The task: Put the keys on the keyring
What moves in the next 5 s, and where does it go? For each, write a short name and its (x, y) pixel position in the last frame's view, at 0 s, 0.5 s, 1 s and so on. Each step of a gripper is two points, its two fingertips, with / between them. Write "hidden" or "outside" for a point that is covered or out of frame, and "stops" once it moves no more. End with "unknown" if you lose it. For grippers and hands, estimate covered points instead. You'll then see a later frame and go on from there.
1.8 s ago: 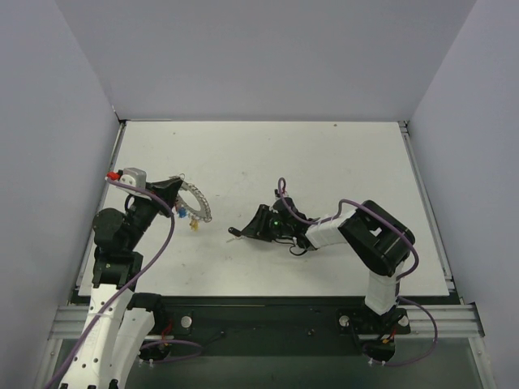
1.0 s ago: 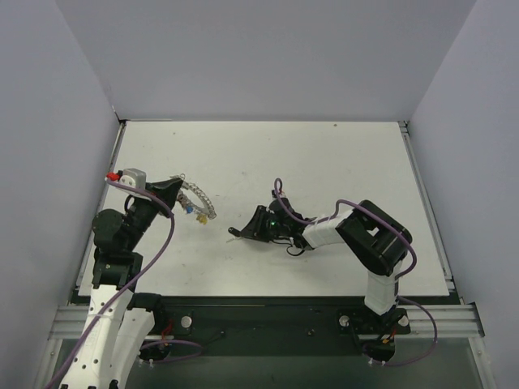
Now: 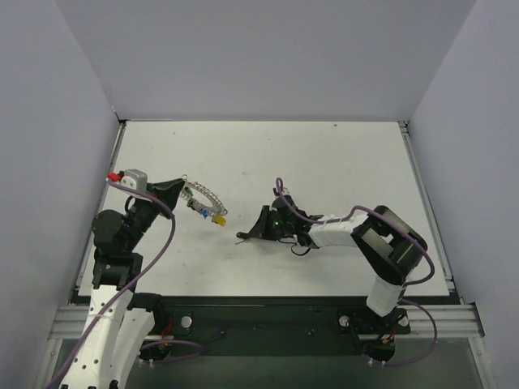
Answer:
large metal keyring with colored tags: (204, 199) (210, 209) (236, 226) (251, 242) (257, 246) (257, 247) (259, 247) stops
small black-headed key: (242, 237) (264, 220) (272, 225) (277, 230) (273, 228) (270, 228) (266, 230) (263, 230) stops
robot's left gripper: (182, 179)/(182, 179) (198, 187)/(198, 187) (233, 210)/(233, 210) (251, 223)/(251, 223) (257, 228)/(257, 228) (258, 230)/(258, 230) (256, 227)/(256, 227) (256, 228)/(256, 228) (254, 224)/(254, 224) stops
robot's right gripper: (250, 233)/(252, 234) (265, 216)/(267, 215) (276, 215)/(277, 214) (278, 218)/(279, 217) (272, 217)/(273, 216) (270, 218)/(270, 217) (265, 222)/(266, 221) (262, 221)/(262, 221) (261, 222)/(261, 221) stops

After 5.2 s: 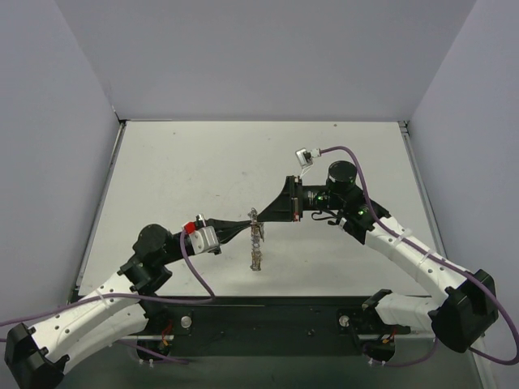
large metal keyring with colored tags: (256, 241) (251, 242) (260, 238) (263, 234) (264, 230) (261, 221) (269, 220) (268, 246) (261, 259) (255, 265) (253, 268)
small black-headed key: (262, 229) (259, 225) (262, 223) (263, 220) (266, 212) (267, 204) (268, 204) (264, 230) (260, 245) stops
robot's left gripper: (251, 222)/(251, 222) (252, 221)/(252, 221) (252, 220)/(252, 220) (256, 215)/(256, 215) (259, 209)/(259, 209) (262, 194)/(262, 194) (265, 197)/(265, 197) (265, 224)/(265, 224) (257, 244)/(257, 244) (257, 247)/(257, 247) (259, 249)/(259, 249)
robot's right gripper: (257, 218)/(258, 218) (257, 216)/(257, 216) (256, 216)/(256, 216) (257, 213)/(258, 213) (259, 207)/(261, 206) (262, 194)/(264, 194) (264, 197)/(266, 196) (263, 226)/(265, 225) (261, 247)/(263, 245) (260, 251)/(262, 249) (262, 253)/(264, 251)

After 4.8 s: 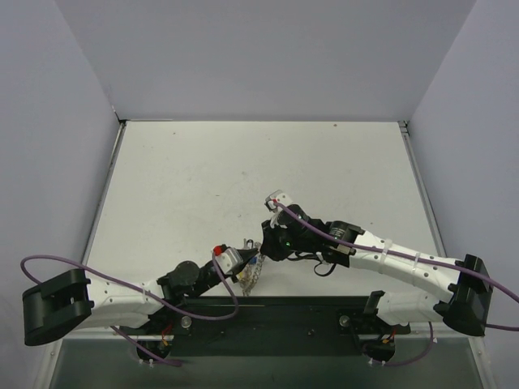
large metal keyring with colored tags: (252, 267) (255, 269) (257, 270) (259, 266) (264, 263) (264, 265) (263, 266) (262, 266) (261, 267) (260, 268) (261, 271)
small black-headed key: (257, 246) (255, 246) (254, 246) (253, 246) hidden (269, 253) (268, 255) stops
robot's right gripper: (261, 252)/(263, 250) (261, 253)/(263, 252) (257, 253)/(261, 251) (251, 257)/(263, 248) (266, 243)/(279, 234) (277, 235)/(279, 234) (270, 250)/(272, 249) (265, 260)/(266, 258) (264, 257)/(266, 254) (269, 262)/(277, 247) (272, 269)/(275, 248)

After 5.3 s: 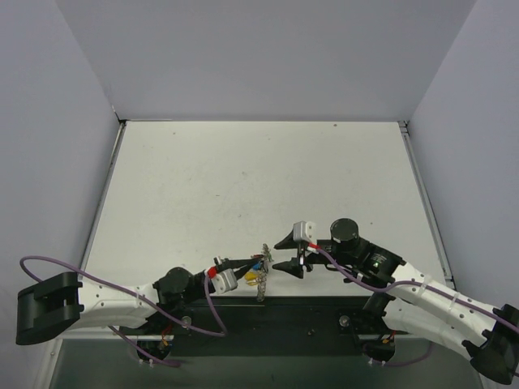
robot's left gripper: (262, 258)/(262, 258) (262, 258)/(262, 258) (262, 258)/(262, 258) (262, 259)/(262, 259) (263, 260)/(263, 260) (263, 260)/(263, 260) (263, 261)/(263, 261) (264, 261)/(264, 261) (263, 259)/(264, 262) (257, 249)/(263, 264) (249, 240)/(259, 261)
robot's right gripper: (273, 265)/(275, 247) (271, 261)/(272, 249) (269, 265)/(269, 254) (267, 262)/(267, 254) (266, 261)/(266, 254) (266, 265)/(266, 253) (266, 264)/(266, 256) (266, 262)/(265, 259) (266, 261)/(266, 258) (265, 258)/(266, 254) (267, 255)/(267, 252)

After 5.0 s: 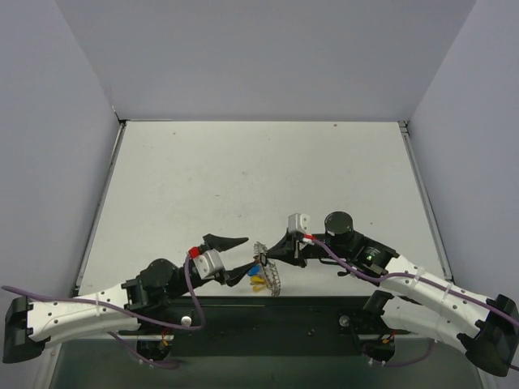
robot's left gripper: (248, 239)/(259, 260) (254, 239)/(262, 253) (264, 251)/(268, 261) (268, 256)/(268, 256) (262, 255)/(262, 255) (256, 253)/(259, 261) (264, 243)/(272, 262) (268, 249)/(273, 264) (268, 251)/(270, 256) (265, 251)/(267, 254) (263, 252)/(264, 255)

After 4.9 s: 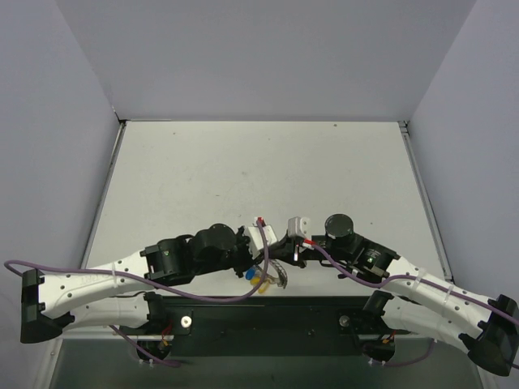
robot's left gripper: (264, 252)/(265, 255) (245, 240)/(254, 257) (245, 234)/(251, 245) (263, 237)/(267, 248) (261, 243)/(265, 254) (258, 250)/(261, 260) (258, 256)/(258, 256) (258, 256)/(258, 256) (258, 256)/(258, 256) (261, 261)/(261, 261) (251, 251)/(258, 263)

